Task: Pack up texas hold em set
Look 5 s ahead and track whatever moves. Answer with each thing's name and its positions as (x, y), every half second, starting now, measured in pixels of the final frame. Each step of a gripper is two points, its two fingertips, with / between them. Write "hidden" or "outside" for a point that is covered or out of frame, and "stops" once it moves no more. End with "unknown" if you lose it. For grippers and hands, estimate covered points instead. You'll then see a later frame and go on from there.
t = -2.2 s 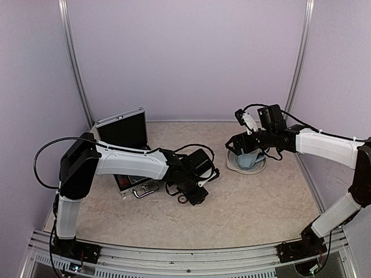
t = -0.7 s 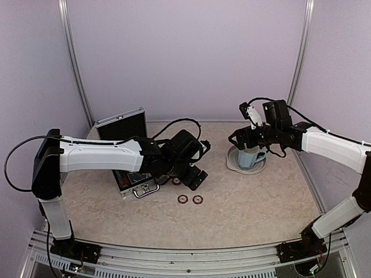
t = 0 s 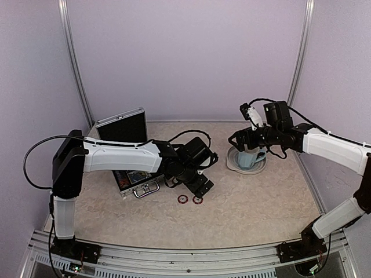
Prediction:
robot's left gripper: (191, 174)/(208, 191) (194, 181)/(209, 198) (192, 190)/(204, 205) (195, 194)/(204, 205) (196, 196)/(203, 204) (196, 196)/(202, 203) (197, 196)/(202, 202) (195, 194)/(202, 202) (194, 193)/(204, 204) (196, 197)/(204, 206) (197, 199)/(203, 205)

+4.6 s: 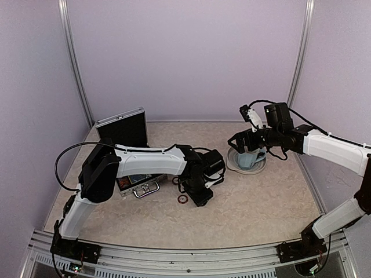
red poker chip: hidden hidden (199, 202) hidden hidden hidden hidden hidden hidden hidden (194, 208)
robot's left gripper: (197, 198)/(204, 206) (197, 198)/(203, 205) (197, 197)/(202, 203) (194, 197)/(203, 208) (195, 198)/(202, 207) (197, 199)/(203, 207) (196, 200)/(202, 207) (190, 205)/(196, 212) (191, 204)/(196, 210) (190, 201)/(198, 211) (194, 201)/(202, 212)

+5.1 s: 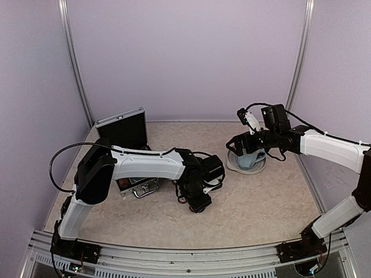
robot's left gripper: (193, 201)/(202, 212) (193, 204)/(200, 211) (178, 208)/(184, 215) (166, 208)/(176, 218) (167, 210)/(175, 219) (167, 212)/(175, 219) (168, 211)/(175, 218) (172, 206)/(179, 214) (179, 197)/(186, 203) stops

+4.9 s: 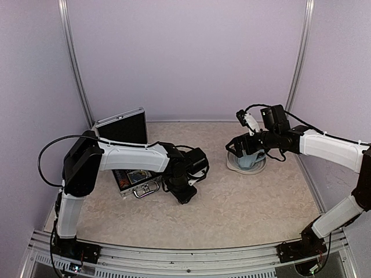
robot's left gripper: (180, 195)/(188, 202) (179, 194)/(189, 203) (176, 183)/(187, 192) (173, 174)/(184, 182) (172, 177)/(183, 185) (174, 179)/(183, 185) (175, 179)/(182, 185) (175, 179)/(182, 185) (174, 179)/(183, 185) (172, 179)/(182, 187) (172, 181)/(181, 189)

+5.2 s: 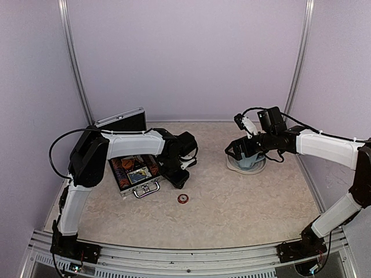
dark red poker chip: hidden hidden (179, 184) (179, 184) (178, 185) (175, 188) (173, 191) stops
red poker chip: hidden hidden (179, 184) (179, 184) (179, 184) hidden hidden (173, 192) hidden hidden hidden
robot's left gripper: (173, 182)/(181, 188) (174, 182)/(181, 187) (174, 181)/(180, 186) (173, 181)/(182, 188) (175, 180)/(184, 188) (174, 184)/(180, 190) (169, 189)/(176, 194) (170, 187)/(176, 192) (167, 186)/(176, 195) (169, 188)/(178, 197) (170, 190)/(177, 197)

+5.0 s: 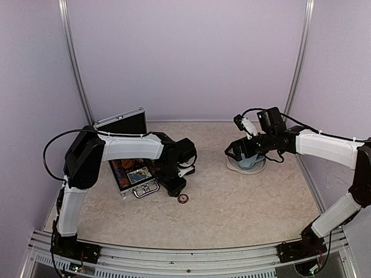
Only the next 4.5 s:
robot's left gripper: (170, 190)/(177, 197) (170, 190)/(176, 195) (170, 185)/(176, 190) (173, 186)/(181, 193) (204, 199)/(214, 214) (217, 217)/(226, 233) (214, 220)/(222, 233) (214, 221)/(221, 232) (215, 222)/(220, 231) (198, 209)/(204, 216)

